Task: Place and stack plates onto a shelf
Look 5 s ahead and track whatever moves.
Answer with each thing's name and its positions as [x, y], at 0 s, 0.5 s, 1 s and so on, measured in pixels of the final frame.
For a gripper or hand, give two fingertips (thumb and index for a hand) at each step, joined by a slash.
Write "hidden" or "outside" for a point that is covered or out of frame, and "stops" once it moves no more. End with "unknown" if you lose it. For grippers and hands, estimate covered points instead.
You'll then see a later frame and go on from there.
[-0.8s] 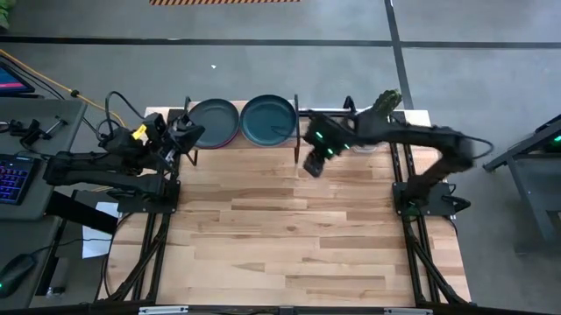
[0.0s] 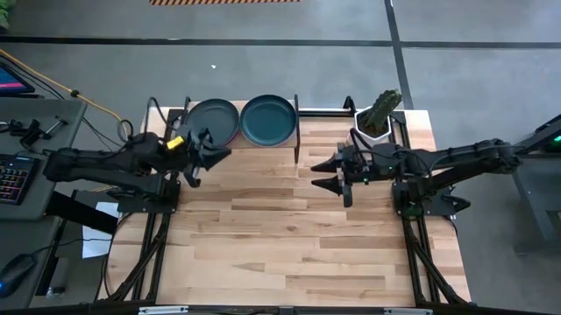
robot's left gripper: [230, 150]/[230, 150] [246, 172]/[246, 172] [244, 170]/[244, 170] [240, 163]/[240, 163] [223, 152]/[223, 152] [217, 161]/[217, 161] [216, 170]/[216, 170] [217, 171]/[217, 171] [217, 171]/[217, 171] [219, 173]/[219, 173] [223, 180]/[223, 180]
robot's right gripper: [312, 181]/[312, 170] [311, 177]/[311, 166] [314, 178]/[313, 177] [316, 178]/[316, 178] [317, 179]/[317, 179] [317, 180]/[317, 180] [317, 180]/[317, 180] [319, 186]/[319, 186] [332, 197]/[332, 197] [346, 195]/[346, 195] [348, 194]/[348, 194]

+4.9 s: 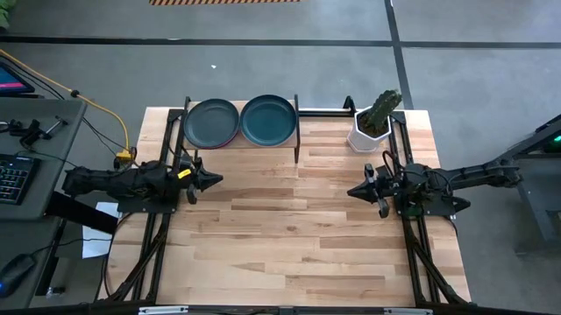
human hand: outside outside outside outside outside outside outside [0, 262]/[20, 248] [0, 264]/[19, 251] [0, 268]/[18, 256] [0, 271]/[17, 260]
robot's left gripper: [222, 179]/[222, 179] [227, 184]/[227, 184] [226, 182]/[226, 182] [221, 175]/[221, 175] [221, 175]/[221, 175] [220, 183]/[220, 183] [219, 193]/[219, 193] stops

